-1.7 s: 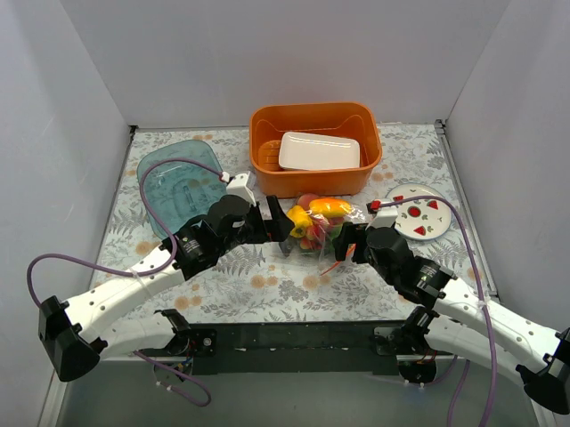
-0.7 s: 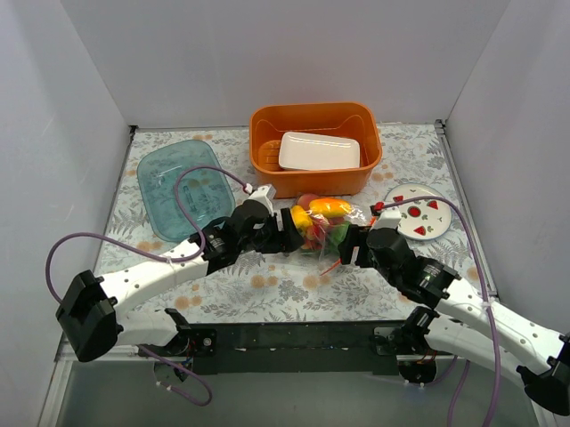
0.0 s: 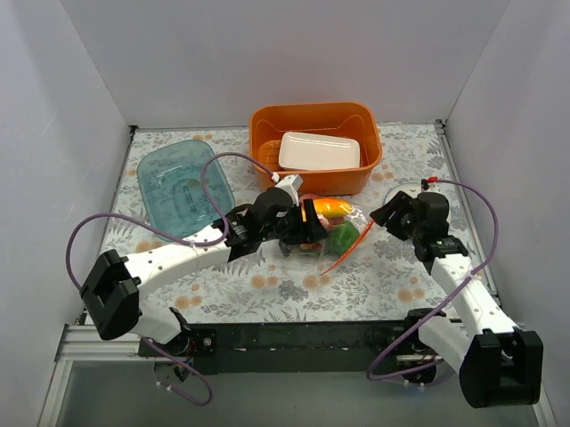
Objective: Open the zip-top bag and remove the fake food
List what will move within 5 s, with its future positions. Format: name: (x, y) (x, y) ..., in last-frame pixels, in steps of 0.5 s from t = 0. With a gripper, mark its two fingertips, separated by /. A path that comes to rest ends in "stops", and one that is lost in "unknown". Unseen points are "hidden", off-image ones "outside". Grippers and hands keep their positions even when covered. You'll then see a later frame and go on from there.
clear zip-top bag with orange zipper: (324, 230) (324, 230) (315, 232) (297, 235) (300, 231) (312, 234) (304, 249) (304, 251) (300, 254) stops
green bell pepper: (342, 237) (342, 237) (332, 235) (310, 239) (310, 241) (324, 245) (318, 259) (320, 261) (320, 265) (317, 268) (320, 264)
bunch of red berries with leaf: (314, 234) (313, 236) (305, 239) (290, 239) (296, 234) (309, 238) (298, 249) stops
orange-yellow mango: (330, 207) (330, 207) (318, 209) (293, 211) (286, 211) (288, 223) (277, 239) (279, 243) (275, 249) stops
yellow banana bunch: (298, 222) (298, 223) (290, 229) (272, 235) (278, 235) (292, 246) (283, 265) (286, 265) (284, 271) (280, 278) (284, 274)
pink peach: (308, 204) hidden (294, 206) (293, 212) (293, 218) hidden (267, 235) (269, 235) (262, 239) (255, 245) (259, 244)
grey toy fish: (287, 242) (287, 242) (280, 248) (270, 257) (265, 262) hidden hidden hidden hidden hidden hidden
robot's left gripper: (312, 235)/(328, 234) (316, 224)/(333, 224) (305, 235)/(318, 236) (283, 218)/(300, 217) (271, 163)/(281, 167) (286, 182)/(288, 190) (289, 199)/(289, 210) (297, 213)/(297, 214) (295, 220)/(295, 221) stops
robot's right gripper: (372, 213)/(384, 220) (369, 212)/(378, 218) (360, 215)/(360, 215) (317, 213)/(317, 213) (304, 189)/(304, 189) (303, 198)/(303, 198) (294, 215)/(294, 215) (297, 217)/(298, 216) (292, 211)/(295, 199) (281, 218)/(283, 208) (285, 219)/(286, 215)

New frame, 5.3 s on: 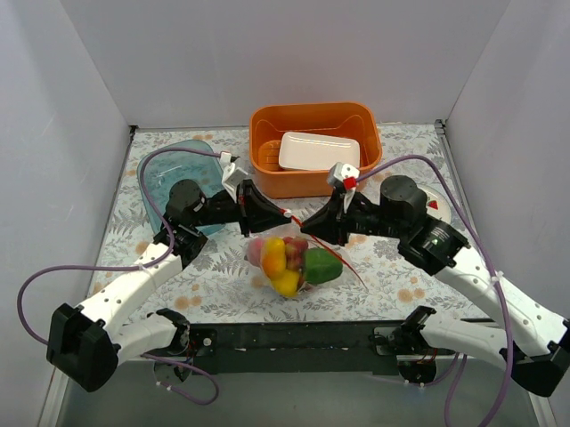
clear zip-top bag with orange zipper: (298, 260) (296, 248) (290, 260) (293, 261) (292, 255) (294, 260) (293, 252) stops
green bell pepper: (322, 266) (314, 254) (312, 275) (313, 276) (314, 268) (315, 271) (312, 263) (306, 257) stops
bunch of red berries with leaf: (296, 257) (292, 245) (289, 258) (292, 257) (290, 251) (292, 255) (290, 250) stops
orange-yellow mango: (273, 257) (270, 246) (266, 257) (268, 255) (269, 253) (270, 254) (268, 248) (268, 240) (266, 242) stops
yellow banana bunch: (285, 281) (279, 263) (274, 282) (276, 281) (277, 276) (278, 279) (278, 274) stops
pink peach: (257, 251) (257, 238) (253, 248) (257, 246) (254, 244) (255, 247) hidden hidden (260, 238) stops
robot's left gripper: (291, 217)/(291, 218) (290, 221)/(290, 223) (290, 224)/(290, 225) (291, 223)/(291, 224) (291, 222)/(291, 223) (291, 219)/(291, 220) (283, 208)/(284, 209) (273, 205)/(274, 206) (274, 209)/(274, 210) (275, 214)/(275, 215) (275, 214)/(276, 215)
robot's right gripper: (300, 227)/(301, 225) (297, 228)/(300, 221) (289, 220)/(291, 214) (285, 218)/(286, 213) (284, 216)/(284, 214) (299, 226)/(299, 225) (327, 262)/(328, 261) (340, 274)/(340, 273) (338, 270)/(348, 262) (312, 238)/(321, 231) (306, 239)/(314, 232)

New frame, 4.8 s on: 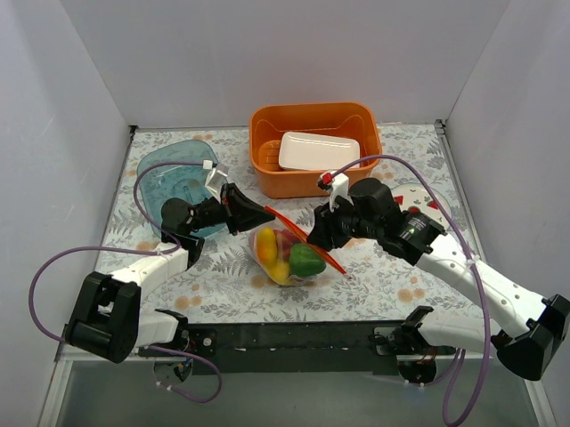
clear zip-top bag with orange zipper: (292, 249) (292, 249) (310, 244) (316, 254) (314, 265) (314, 271) (319, 271) (323, 271) (324, 271) (325, 273) (328, 275)
green bell pepper: (307, 260) (307, 260) (310, 256) (309, 262) (299, 274) (295, 281) (298, 283) (299, 283) (301, 283) (304, 284) (306, 286)
bunch of red berries with leaf: (289, 246) (289, 246) (318, 250) (332, 266) (334, 278) (334, 282) (337, 284) (341, 282) (344, 279) stops
orange-yellow mango: (266, 246) (266, 246) (293, 230) (302, 235) (301, 246) (303, 252) (307, 251) (311, 250) (312, 250) (312, 253) (313, 257)
yellow banana bunch: (279, 270) (279, 270) (292, 261) hidden hidden hidden hidden hidden hidden hidden hidden
pink peach: (258, 240) (258, 240) hidden hidden hidden hidden (342, 239) (348, 239) stops
grey toy fish: (300, 279) (300, 279) (312, 281) (338, 281) (350, 282) (351, 285) (353, 286) hidden hidden hidden hidden
robot's left gripper: (275, 214)/(275, 216) (276, 214)/(276, 215) (268, 194)/(275, 205) (291, 215)/(297, 218) (288, 267)/(301, 269) (279, 281)/(307, 285) (283, 285)/(310, 290) (290, 280)/(305, 285) (294, 273)/(304, 277) (289, 268)/(312, 281) (299, 274)/(319, 288)
robot's right gripper: (307, 238)/(315, 231) (306, 240)/(310, 236) (329, 229)/(329, 229) (318, 238)/(318, 238) (298, 246)/(298, 246) (304, 263)/(304, 263) (308, 268)/(308, 268) (307, 270)/(307, 270) (304, 272)/(304, 272) (308, 278)/(308, 278) (311, 284)/(311, 284)

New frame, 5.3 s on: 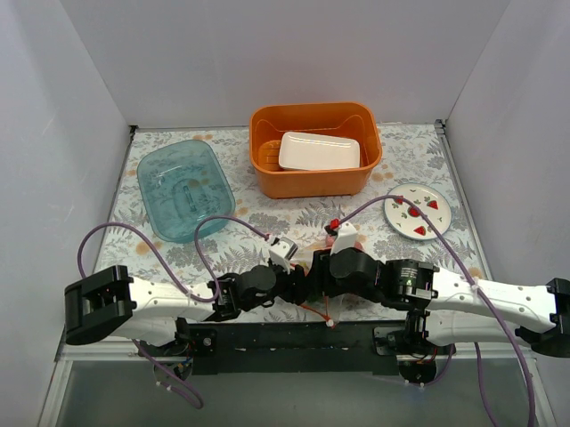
green bell pepper: (308, 287) (316, 286) (319, 285) (312, 283) (302, 282) (290, 284) (277, 286) (240, 222) (214, 190) (208, 192) (208, 192)
pink peach: (343, 243) (337, 239) stops
robot's left gripper: (304, 277)/(317, 285) (304, 285)/(320, 297) (306, 278)/(329, 292) (304, 278)/(321, 288) (291, 280)/(311, 287) (288, 270)/(308, 275) (267, 280)/(288, 283) (235, 214)/(257, 209) (190, 192)/(204, 179) (185, 192)/(207, 172) (236, 229)/(245, 223)
robot's right gripper: (303, 280)/(317, 276) (331, 249)/(347, 248) (340, 253)/(348, 253) (339, 252)/(349, 251) (342, 252)/(354, 251) (341, 251)/(355, 250) (342, 251)/(357, 249) (341, 252)/(355, 250) (338, 253)/(353, 250) stops

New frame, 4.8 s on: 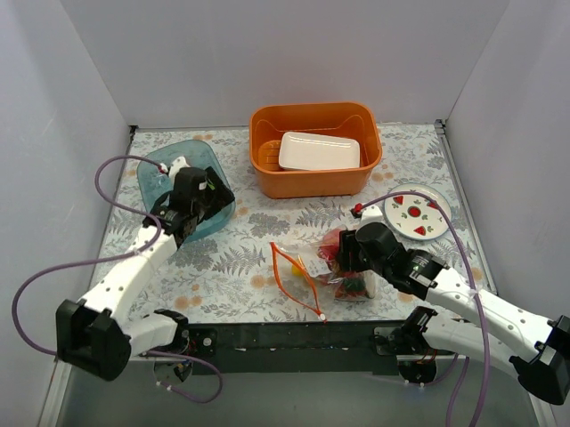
bunch of red berries with leaf: (345, 273) (345, 273) (346, 275) (346, 276) (346, 276) (346, 276) (344, 275) (340, 275) (333, 274) (323, 271) (315, 266)
orange-yellow mango: (309, 266) (309, 266) (309, 266) (309, 266) (309, 266) (309, 266) (309, 266) (309, 264) (309, 258) (311, 250) (318, 246)
pink peach: (334, 241) (334, 241) (334, 241) (337, 241) (338, 241) (339, 241) (340, 242) (341, 242) (342, 241) (343, 241) (350, 240)
grey toy fish: (370, 279) (370, 279) (370, 279) (370, 279) (370, 279) (370, 280) (371, 283) (371, 284) (368, 283) (357, 283) (355, 283)
robot's left gripper: (209, 208)/(230, 193) (273, 270)/(277, 268) (304, 276)/(312, 273) (313, 280)/(321, 276) (319, 283)/(326, 279) (324, 281)/(329, 279) (323, 282)/(324, 281) (311, 286)/(313, 285) (294, 281)/(295, 281) (295, 257)/(297, 256) (273, 256)/(275, 256)
robot's right gripper: (336, 255)/(354, 251) (337, 252)/(354, 248) (339, 258)/(342, 257) (330, 279)/(330, 279) (336, 277)/(336, 277) (334, 277)/(338, 276) (343, 271)/(364, 268) (349, 263)/(356, 262) (356, 257)/(356, 257) (351, 254)/(351, 254) (351, 254)/(351, 254)

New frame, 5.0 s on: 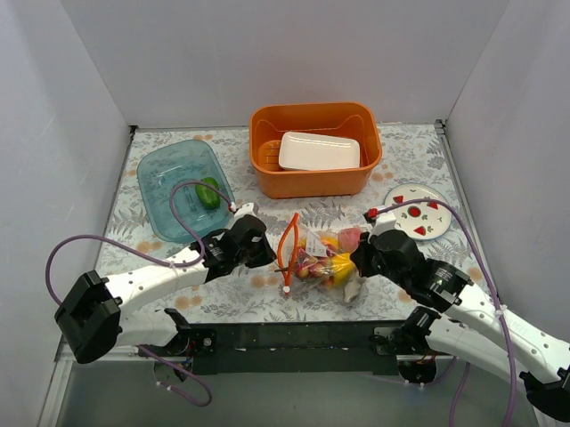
bunch of red berries with leaf: (314, 266) (292, 250) (277, 247) (239, 209) (189, 183) (175, 206) stops
robot's left gripper: (273, 256)/(275, 255) (285, 225)/(287, 225) (277, 217)/(278, 217) (230, 177)/(232, 177) (171, 143)/(173, 142) (166, 162)/(187, 143) (259, 237)/(263, 235) (295, 252)/(300, 250) (296, 248)/(313, 246) (301, 239)/(322, 242) (305, 242)/(324, 247)
robot's right gripper: (351, 255)/(351, 255) (360, 256)/(360, 256) (361, 255)/(361, 255) (360, 256)/(360, 256) (358, 258)/(358, 258) (357, 260)/(357, 260) (358, 262)/(358, 262) (356, 262)/(356, 262) (356, 260)/(356, 260) (352, 244)/(368, 243) (351, 234)/(354, 234)

